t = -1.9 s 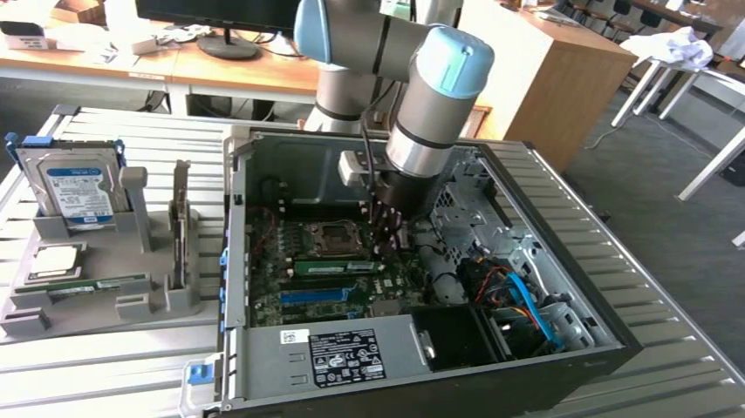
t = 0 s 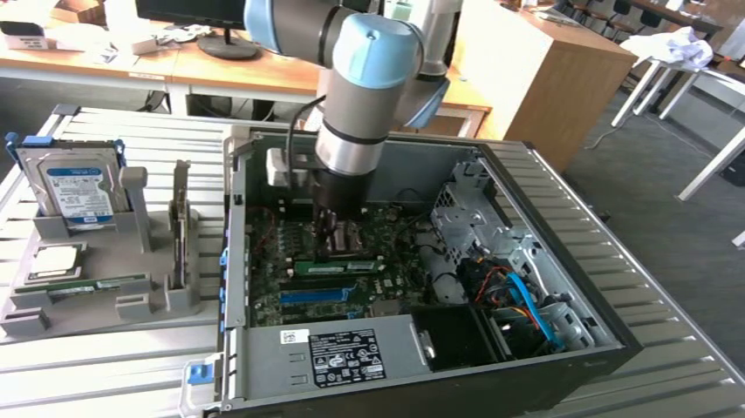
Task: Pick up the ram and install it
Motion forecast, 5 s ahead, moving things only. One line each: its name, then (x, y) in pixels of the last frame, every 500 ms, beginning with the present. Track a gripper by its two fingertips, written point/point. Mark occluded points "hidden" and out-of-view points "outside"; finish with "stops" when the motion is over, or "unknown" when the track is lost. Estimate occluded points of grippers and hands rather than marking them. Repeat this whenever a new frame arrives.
gripper: (319, 262)/(319, 263) (312, 264)/(312, 264) (310, 266)/(310, 266) (310, 267)/(310, 267) (312, 265)/(312, 265) (316, 261)/(316, 261) (321, 257)/(321, 258) (325, 255)/(325, 255) (331, 253)/(331, 253) (337, 252)/(337, 252) (342, 250)/(342, 250)

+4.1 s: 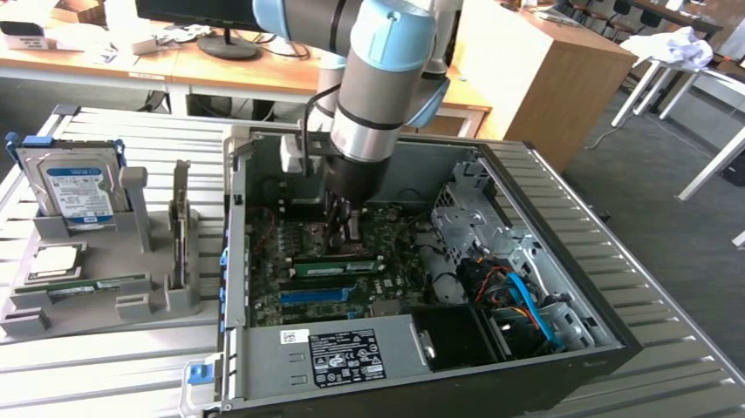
gripper: (332, 253)/(332, 253) (338, 251)/(338, 252) (343, 250)/(343, 250) (349, 248)/(349, 248) (355, 246)/(355, 246) (360, 244)/(360, 244) (366, 242)/(366, 242) (371, 240)/(371, 240) (377, 238)/(377, 238) (382, 236)/(382, 236) (388, 234)/(388, 234)

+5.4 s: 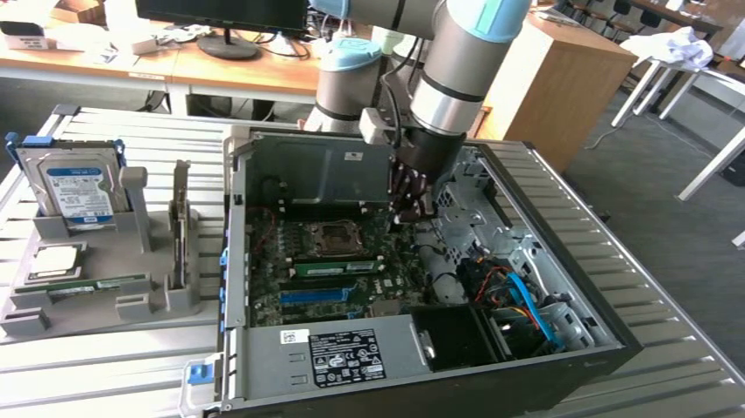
gripper: (393, 232)/(393, 232) (398, 230)/(398, 230) (404, 227)/(404, 227) (409, 224)/(409, 224) (413, 221)/(413, 221) stops

